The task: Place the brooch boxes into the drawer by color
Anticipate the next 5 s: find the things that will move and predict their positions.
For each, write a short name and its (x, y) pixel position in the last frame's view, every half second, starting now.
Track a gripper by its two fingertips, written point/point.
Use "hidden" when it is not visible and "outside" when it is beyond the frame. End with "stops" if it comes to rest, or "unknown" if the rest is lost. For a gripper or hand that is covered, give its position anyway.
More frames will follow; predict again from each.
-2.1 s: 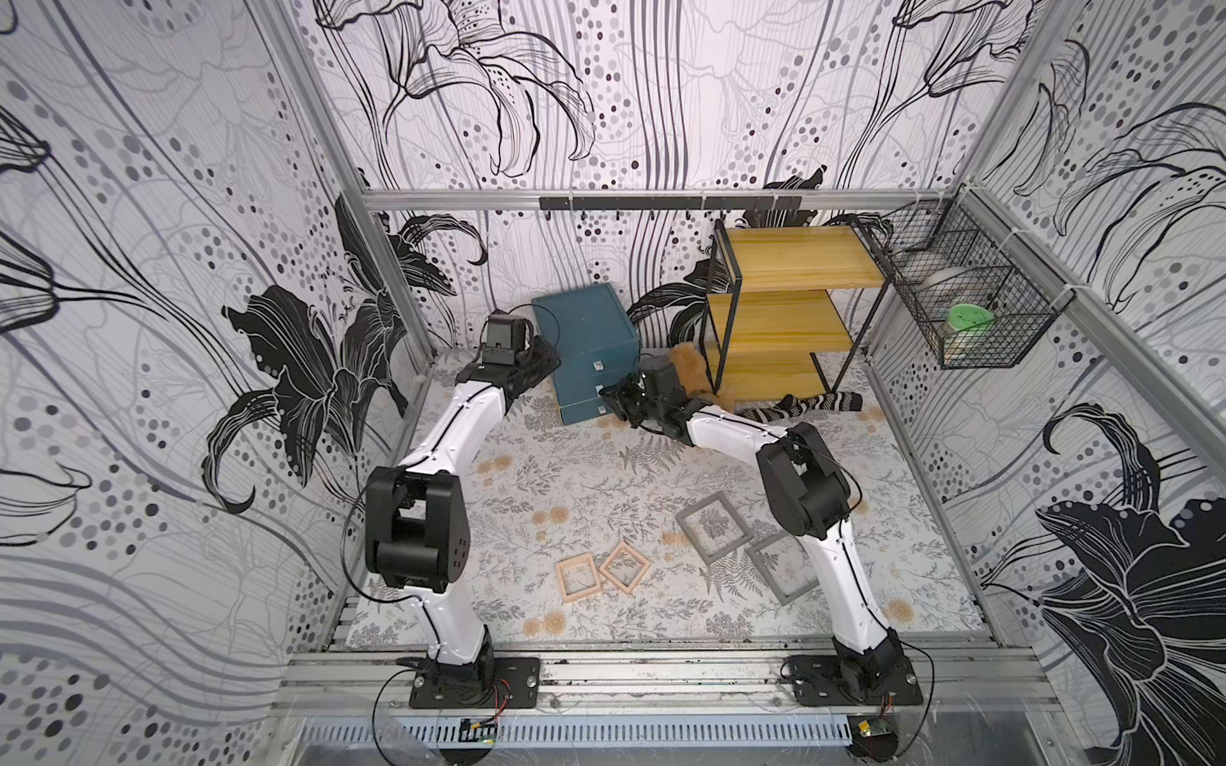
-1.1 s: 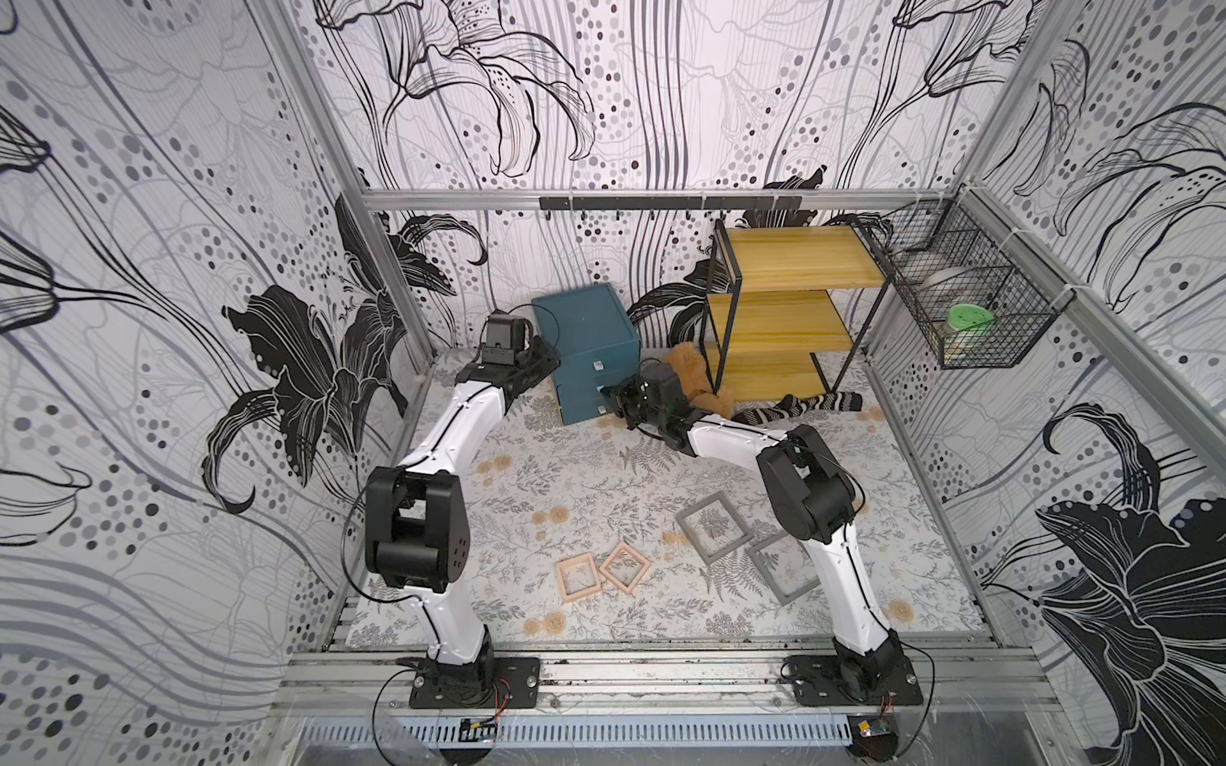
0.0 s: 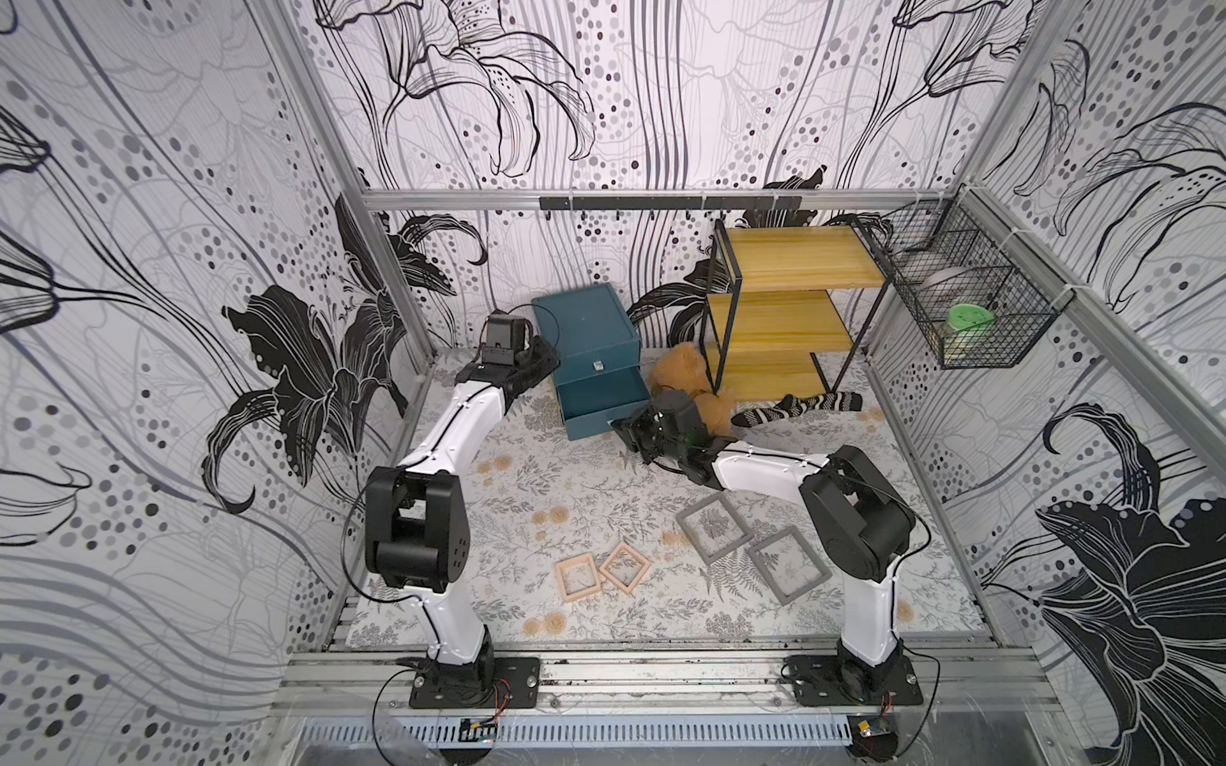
robot's left gripper: (540, 358)/(552, 349) (540, 359)/(552, 349) (540, 359)/(552, 349) (540, 359)/(553, 349) (537, 364)/(554, 349) (525, 355)/(546, 337) (550, 379)/(573, 365) (585, 457)/(607, 450) (614, 516)/(635, 513) stops
robot's right gripper: (613, 425)/(613, 425) (619, 436)/(619, 437) (621, 439)/(621, 440) (623, 443)/(627, 450) (623, 433)/(631, 445) (637, 422)/(650, 435) (669, 438)/(685, 446) (708, 490)/(728, 493) (733, 522)/(755, 525) (732, 527)/(749, 527) (706, 530)/(720, 526)

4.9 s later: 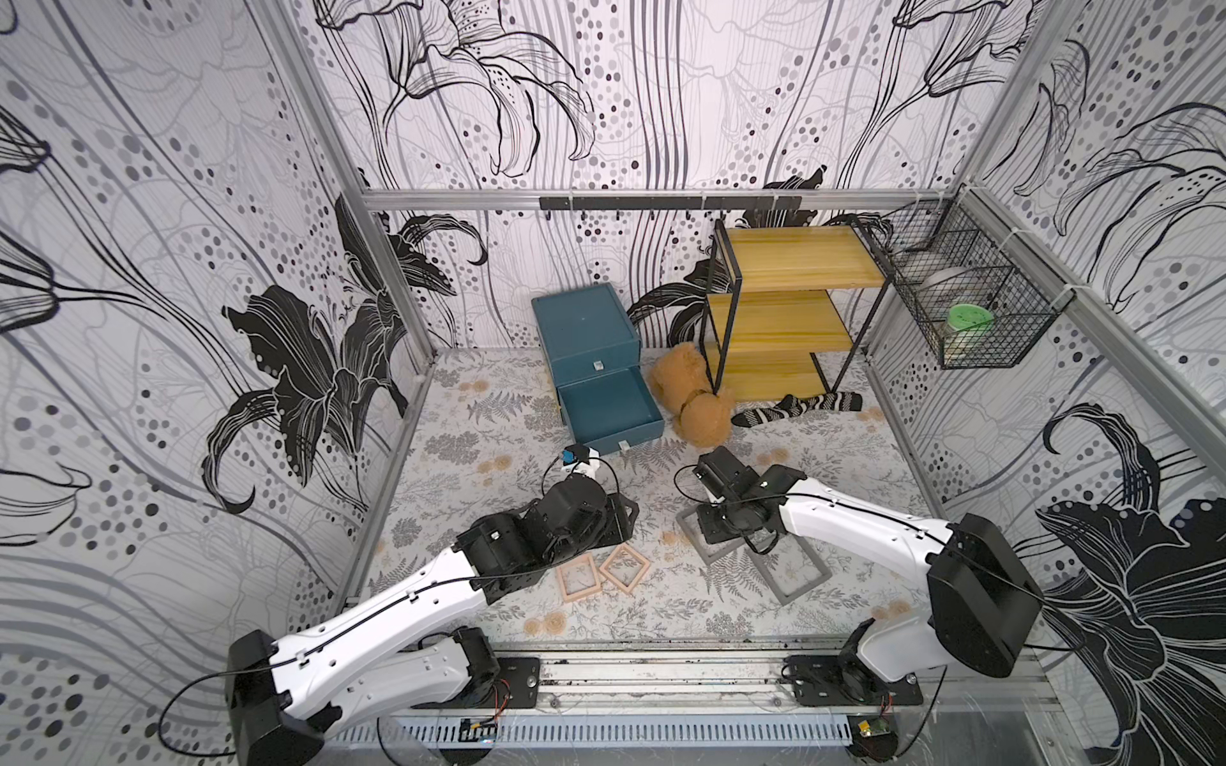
gray square brooch box: (715, 529) (715, 529) (715, 529) (715, 526) (716, 523) (716, 506) (698, 461) (663, 408) (625, 385) (615, 396) (611, 404)
robot's left gripper: (616, 513)/(637, 509) (615, 512)/(636, 508) (616, 512)/(637, 507) (616, 511)/(637, 507) (616, 511)/(637, 507) (615, 508)/(636, 503) (601, 473)/(621, 465) (560, 447)/(579, 435) (543, 439)/(562, 426) (533, 419)/(552, 405) (534, 418)/(553, 405)
robot's right gripper: (703, 532)/(717, 528) (728, 521)/(746, 519) (733, 526)/(749, 524) (735, 531)/(748, 528) (738, 531)/(744, 530) (742, 523)/(745, 522) (735, 481)/(738, 480) (694, 420)/(698, 419) (657, 395)/(661, 394) (644, 403)/(647, 402) (641, 410)/(644, 409)

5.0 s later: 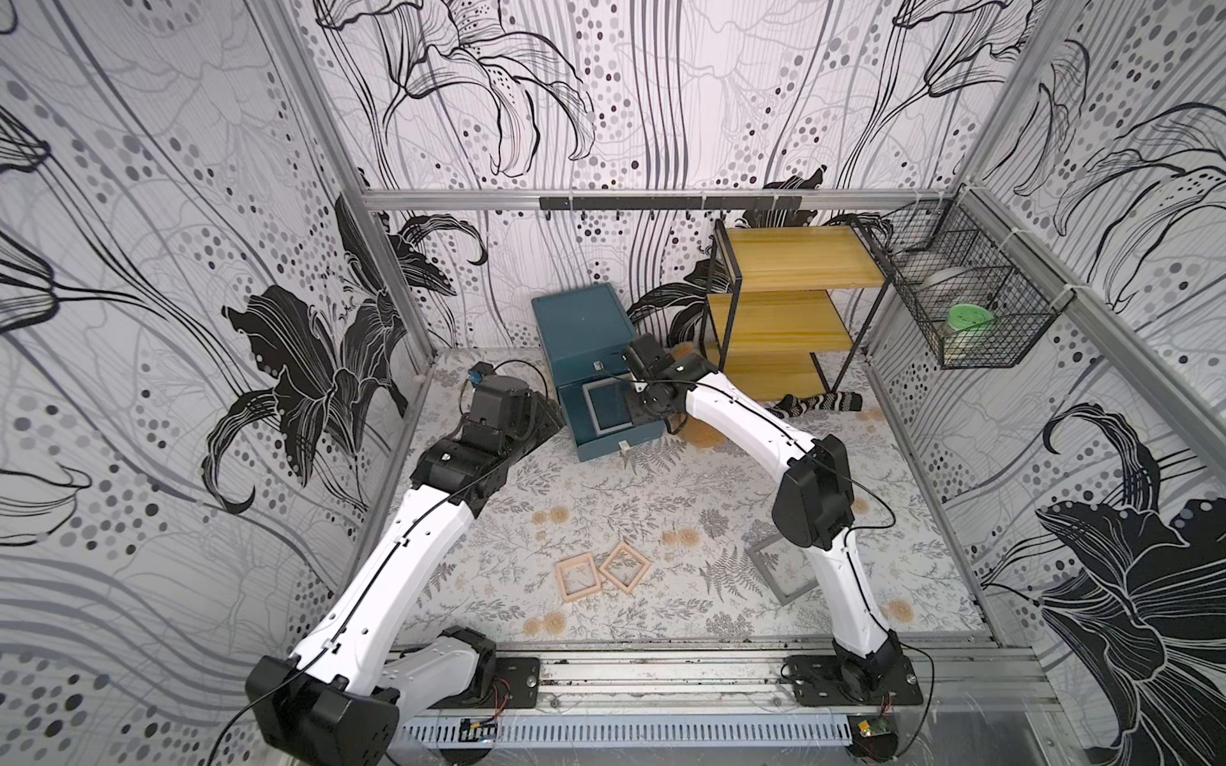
robot's left gripper: (534, 418)/(553, 405) (537, 419)/(556, 405) (539, 419)/(558, 406) (546, 419)/(566, 407) (607, 473)/(629, 469) (637, 506)/(659, 507) (644, 509)/(666, 510) (651, 514)/(673, 516) stops
robot's right gripper: (641, 410)/(644, 409) (635, 413)/(638, 412) (633, 416)/(640, 414) (638, 411)/(646, 410) (727, 485)/(733, 487) (777, 571)/(784, 578) (786, 594)/(797, 608) stops

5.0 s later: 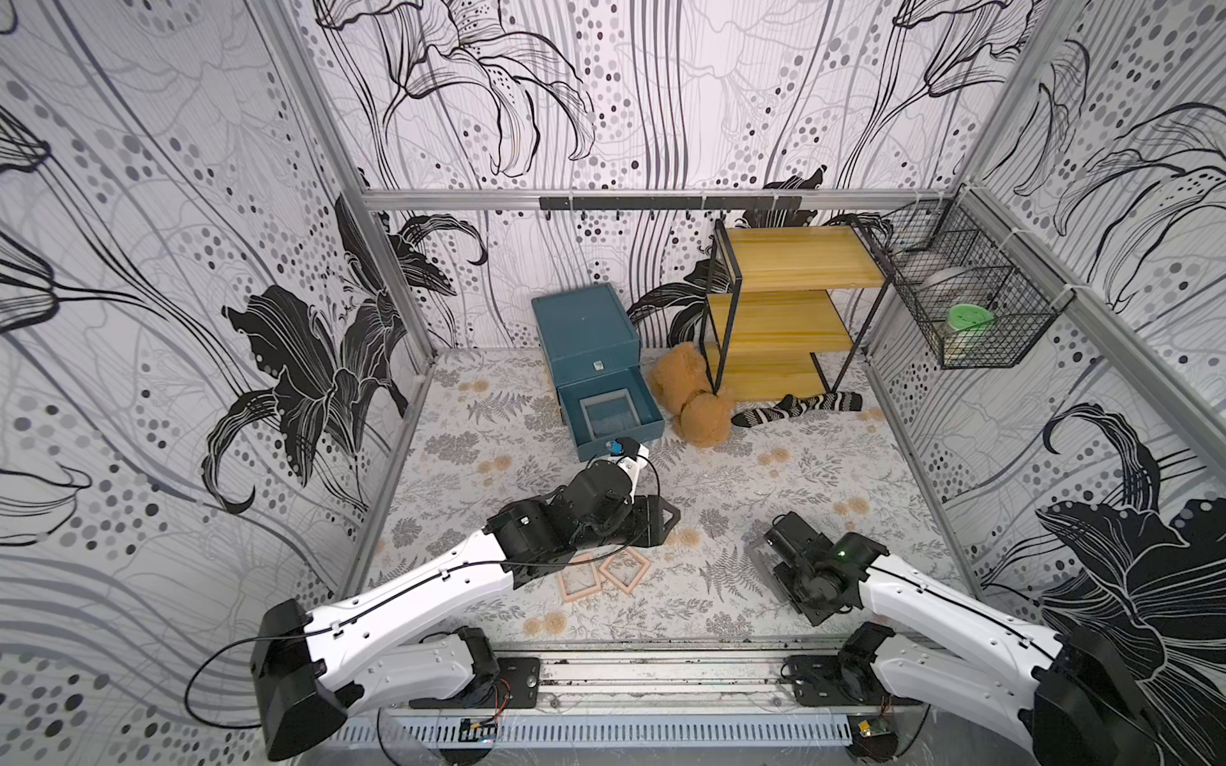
gray square brooch box: (787, 565) (787, 561) (781, 528) (749, 464) (695, 412) (657, 394) (624, 383) (613, 393) (611, 400) stops
robot's left gripper: (657, 514)/(678, 516) (658, 513)/(680, 514) (658, 501)/(679, 502) (603, 454)/(623, 447) (552, 437)/(572, 424) (535, 429)/(554, 413) (528, 415)/(547, 398) (533, 416)/(552, 400) (535, 416)/(554, 400) (537, 417)/(555, 402) (542, 397)/(561, 378)
robot's right gripper: (788, 597)/(791, 601) (791, 597)/(794, 601) (791, 569)/(794, 573) (773, 500)/(777, 503) (722, 432)/(727, 432) (672, 398)/(675, 398) (645, 390)/(649, 389) (643, 402)/(646, 401) (637, 408)/(640, 407) stops

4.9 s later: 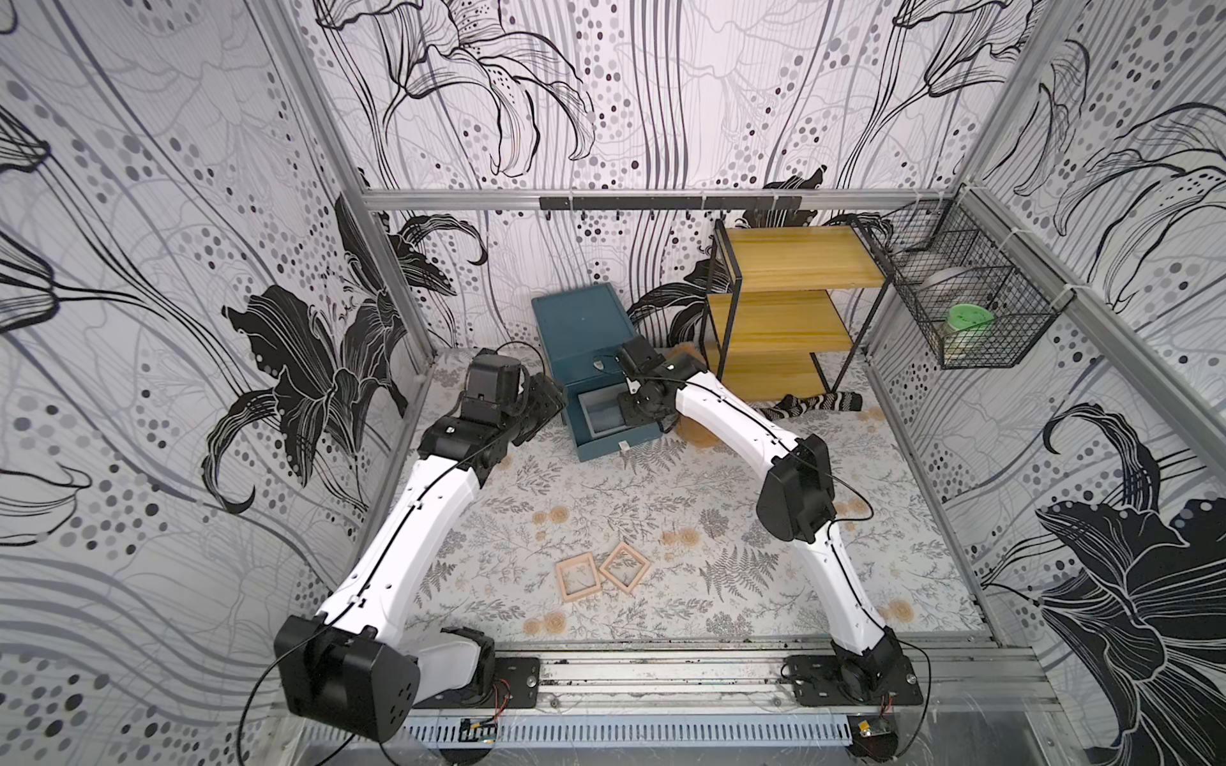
teal middle drawer: (609, 414) (609, 414) (609, 414) (609, 414) (608, 411) (605, 403) (597, 379) (593, 368) stops
gray square brooch box: (609, 412) (609, 412) (609, 412) (609, 412) (608, 409) (605, 401) (598, 381) hidden hidden hidden hidden
gray square brooch box: (609, 408) (609, 408) (609, 408) (609, 408) (608, 405) (605, 397) (598, 377) hidden hidden hidden hidden
robot's left gripper: (541, 405)/(561, 387) (526, 371)/(548, 348) (533, 358)/(552, 339) stops
robot's right gripper: (632, 415)/(641, 413) (638, 405)/(648, 405) (653, 461)/(661, 465) (640, 465)/(647, 470) (633, 448)/(639, 452) (626, 425)/(631, 430) (615, 396)/(619, 401) (608, 390)/(612, 394) (605, 384)/(609, 388) (614, 407)/(622, 416) (601, 408)/(609, 419)

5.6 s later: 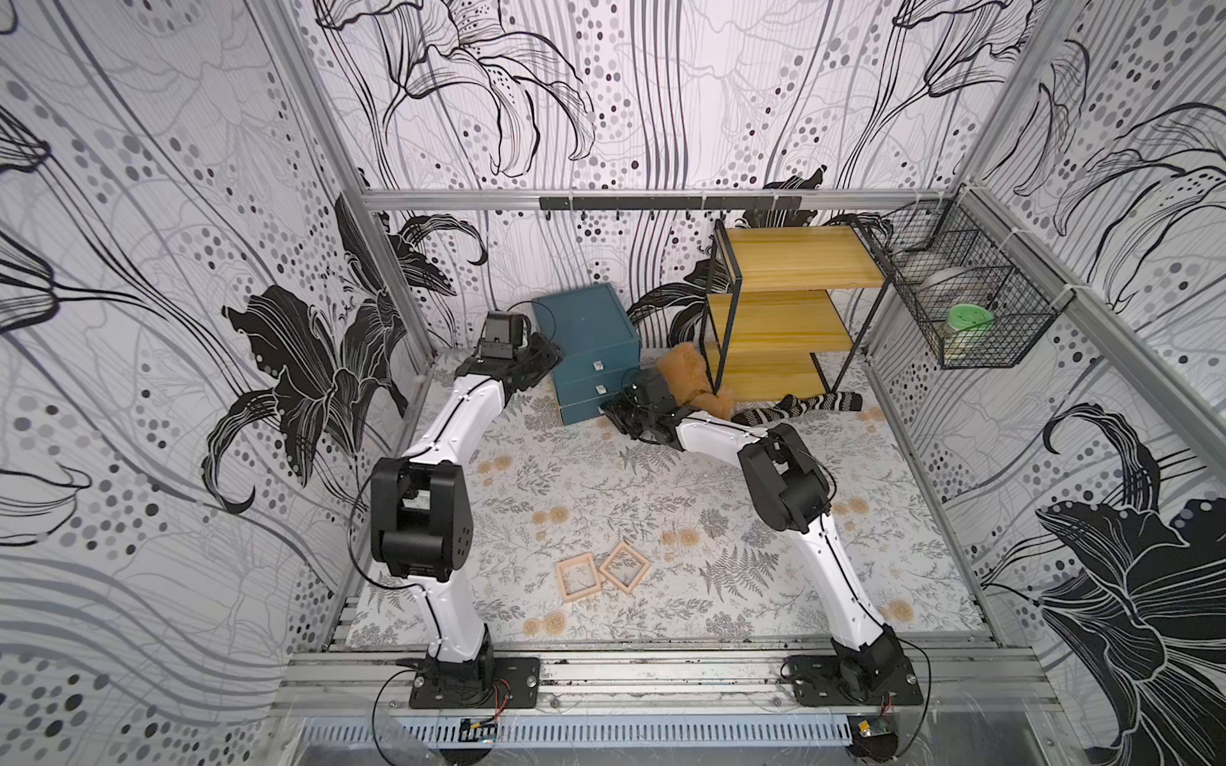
teal bottom drawer: (592, 385) (592, 383) (592, 385) (600, 406) (607, 424) stops
robot's left gripper: (540, 359)/(554, 346) (540, 359)/(554, 346) (540, 359)/(554, 346) (540, 359)/(554, 346) (540, 359)/(554, 346) (539, 362)/(555, 346) (528, 362)/(548, 343) (542, 436)/(565, 422) (543, 499)/(567, 488) (528, 517)/(552, 504) (524, 518)/(548, 505)
robot's right gripper: (603, 405)/(608, 413) (603, 405)/(605, 407) (604, 408)/(604, 408) (614, 431)/(615, 432) (621, 451)/(622, 452) (624, 456)/(629, 462) (623, 442)/(636, 453) (633, 484)/(649, 484) (631, 536)/(646, 527) (616, 583)/(644, 551) (617, 592)/(643, 554)

